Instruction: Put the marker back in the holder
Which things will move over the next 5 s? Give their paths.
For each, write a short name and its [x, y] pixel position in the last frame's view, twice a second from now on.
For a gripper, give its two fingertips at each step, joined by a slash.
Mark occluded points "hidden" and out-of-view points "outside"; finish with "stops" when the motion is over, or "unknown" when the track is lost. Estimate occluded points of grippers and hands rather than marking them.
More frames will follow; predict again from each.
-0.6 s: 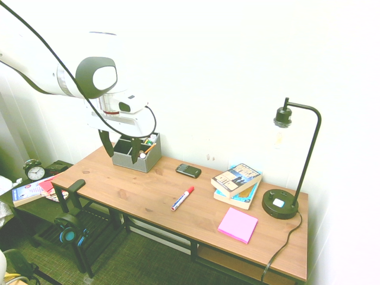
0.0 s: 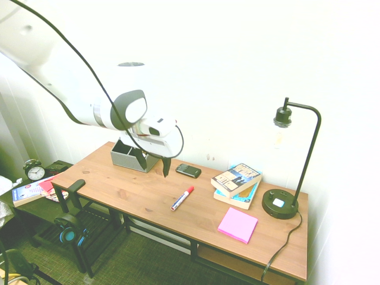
marker with red cap: [183, 198] [183, 198] [183, 198] [182, 198] [180, 199] [175, 197] [114, 139] [112, 141] [112, 144] [115, 148] [118, 150]
robot gripper: [144, 169]/[165, 178] [154, 180]/[173, 188] [164, 191]/[182, 198] [172, 198]/[185, 205] [175, 201]/[180, 204] [170, 200]/[175, 202] [108, 140]/[111, 142] [106, 141]/[108, 144] [107, 142]/[108, 146] [110, 147]/[112, 150] [112, 149]/[114, 153]

